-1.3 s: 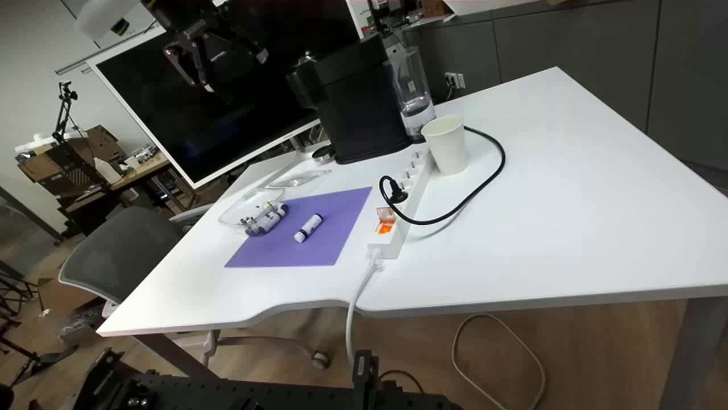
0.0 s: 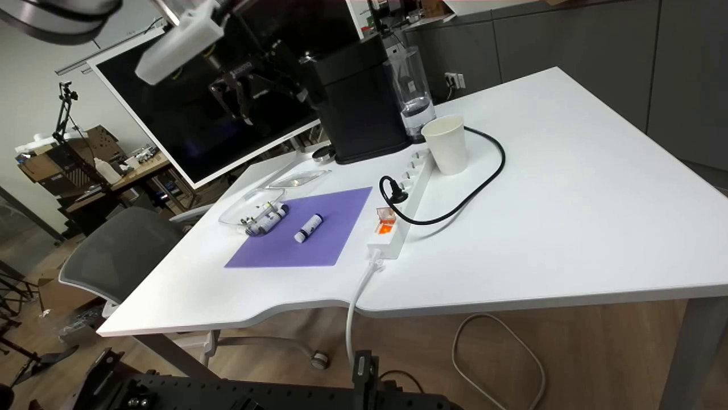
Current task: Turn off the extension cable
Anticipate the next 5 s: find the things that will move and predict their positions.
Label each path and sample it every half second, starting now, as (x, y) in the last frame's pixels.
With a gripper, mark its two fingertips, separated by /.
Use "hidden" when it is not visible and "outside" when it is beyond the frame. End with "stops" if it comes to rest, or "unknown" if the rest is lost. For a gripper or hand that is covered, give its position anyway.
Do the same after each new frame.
gripper: (310, 115)/(271, 132) (352, 167)/(313, 179) (364, 204)/(344, 208) (364, 217)/(364, 217) (368, 222)/(368, 222) (378, 226)/(378, 226) (382, 223)/(382, 223) stops

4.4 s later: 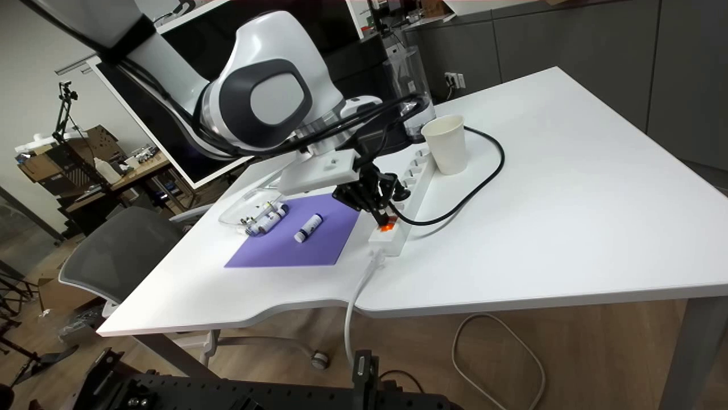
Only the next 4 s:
gripper: (387, 222)/(386, 222) (386, 223)/(386, 223) (386, 223)/(386, 223) (382, 228)/(382, 228) (384, 232)/(383, 232) (384, 233)/(384, 233) (375, 230)/(375, 230) (349, 167)/(332, 173) (303, 94)/(264, 117)

